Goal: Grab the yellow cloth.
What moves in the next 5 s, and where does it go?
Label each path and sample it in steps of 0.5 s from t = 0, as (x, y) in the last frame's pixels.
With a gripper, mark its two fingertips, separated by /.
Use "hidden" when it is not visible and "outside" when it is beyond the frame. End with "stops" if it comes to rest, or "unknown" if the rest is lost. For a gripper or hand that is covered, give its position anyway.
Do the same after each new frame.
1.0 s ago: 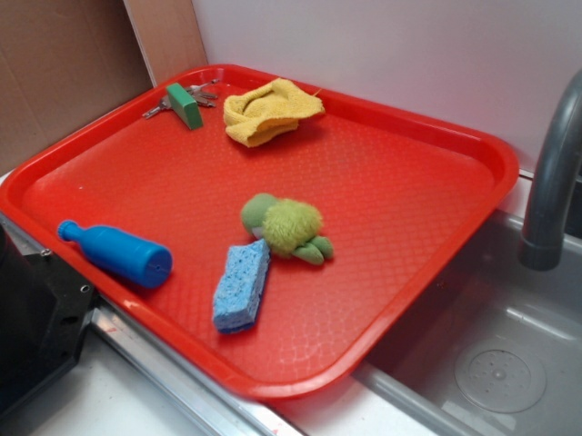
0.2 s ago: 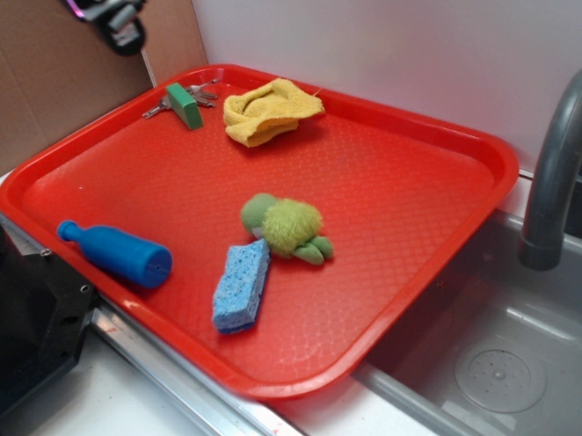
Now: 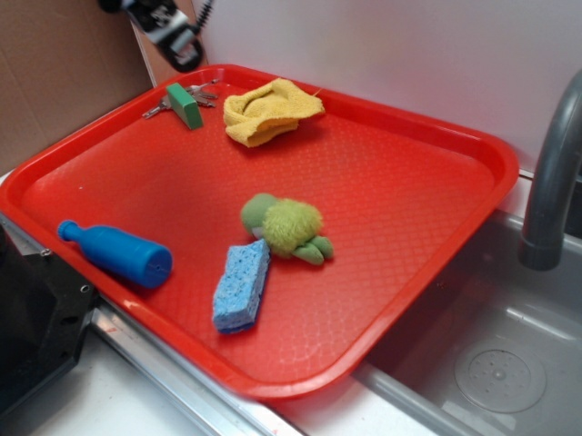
robot's right gripper: (161, 32)/(191, 57) (232, 79)/(253, 109) (261, 119)/(281, 156) (264, 111)/(288, 145) (252, 94)/(264, 106) (258, 95)/(266, 101) outside outside (221, 45)/(249, 69) (244, 105)/(269, 135) (266, 113)/(291, 138)

